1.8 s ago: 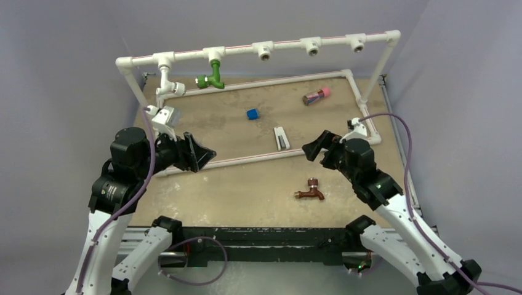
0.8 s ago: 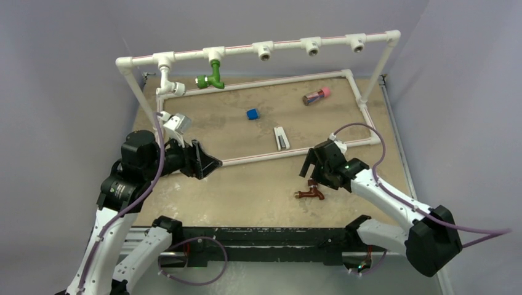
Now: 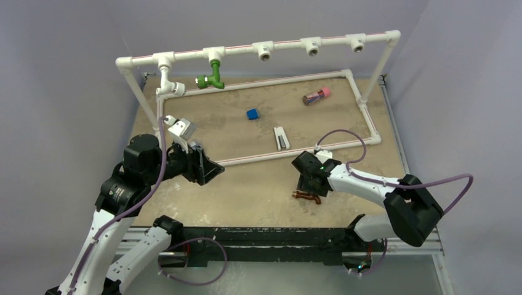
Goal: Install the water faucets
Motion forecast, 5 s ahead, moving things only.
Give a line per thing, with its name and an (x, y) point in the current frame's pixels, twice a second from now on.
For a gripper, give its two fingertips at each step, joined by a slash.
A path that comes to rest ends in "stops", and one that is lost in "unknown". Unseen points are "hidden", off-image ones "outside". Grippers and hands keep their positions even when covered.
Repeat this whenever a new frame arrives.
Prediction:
brown faucet with chrome cap: (308, 192) (300, 189) (280, 186) (260, 180) (248, 177) (244, 176) (244, 177) (245, 176) (250, 173) stops
robot's left gripper: (211, 158)/(223, 166) (211, 161)/(223, 168) (213, 169)/(225, 174) (220, 183)/(231, 184) (230, 185)/(238, 185) (234, 182)/(238, 181) (235, 182)/(238, 181) (237, 183)/(240, 183) (242, 181)/(243, 181) (242, 178)/(241, 179) (241, 181)/(239, 182)
robot's right gripper: (304, 189)/(317, 192) (301, 188)/(308, 190) (279, 181)/(287, 182) (259, 176)/(267, 176) (243, 172)/(251, 172) (236, 171)/(244, 171) (237, 171)/(245, 171) (242, 171)/(261, 172) (263, 174)/(278, 168) (259, 187)/(267, 173) (253, 192)/(258, 176)

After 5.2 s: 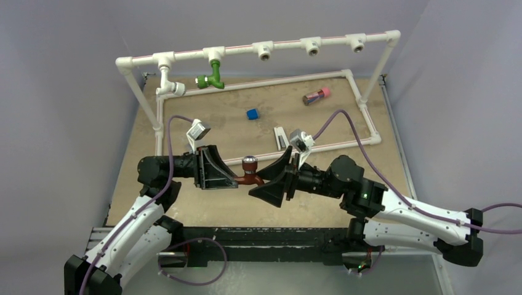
brown faucet with chrome cap: (250, 174) (249, 175) (248, 175) (248, 176) (257, 166) (288, 131) (324, 100) (345, 83) (357, 77) (355, 79) (363, 74)
robot's left gripper: (240, 181)/(238, 183) (239, 181)/(237, 183) (239, 181)/(236, 184) (238, 181)/(236, 184) (242, 170)/(239, 175) (244, 131)/(247, 137) (245, 66)/(251, 70) (239, 24)/(239, 24) (246, 14)/(246, 14) (245, 18)/(245, 18) (248, 26)/(248, 26)
robot's right gripper: (250, 192)/(254, 177) (249, 189)/(252, 179) (247, 189)/(249, 181) (248, 185)/(249, 183) (257, 178)/(258, 176) (290, 138)/(293, 137) (329, 103)/(333, 103) (344, 87)/(348, 87) (354, 88)/(357, 87) (352, 90)/(356, 90) (360, 83)/(363, 83)

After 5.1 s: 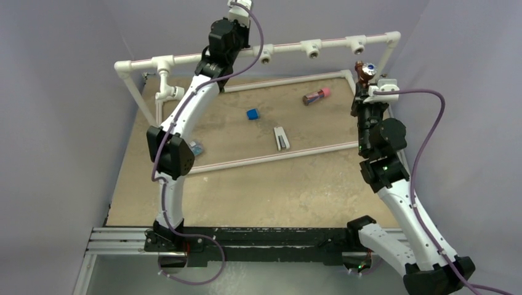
brown faucet with chrome cap: (364, 73) (374, 72) (372, 75) (364, 79) (365, 77) (366, 76) (366, 73) (366, 73) (366, 74) stops
white PVC pipe frame with fittings: (257, 105) (253, 113) (250, 118) stops
robot's left gripper: (247, 27)/(247, 27) (242, 39)/(242, 39) (239, 44)/(239, 44) stops
robot's right gripper: (361, 82)/(365, 82) (377, 79)/(380, 79) (365, 85)/(368, 84) (362, 87)/(365, 86) (364, 85)/(367, 84) (364, 85)/(367, 84) (365, 81)/(368, 81) (364, 81)/(367, 81) (363, 82)/(366, 81) stops

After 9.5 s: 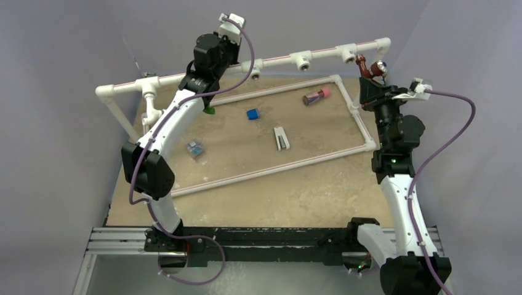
brown faucet with chrome cap: (369, 70) (362, 71) (356, 72) (355, 71) (354, 69) (354, 68) (353, 66) (354, 64) (355, 64) (356, 65) (356, 68)
robot's right gripper: (364, 78)/(367, 78) (360, 86)/(364, 85) (357, 80)/(360, 78) (356, 80)/(359, 78) (354, 78)/(358, 76) (353, 76)/(357, 75) (351, 75)/(354, 73) (349, 73)/(352, 73) stops

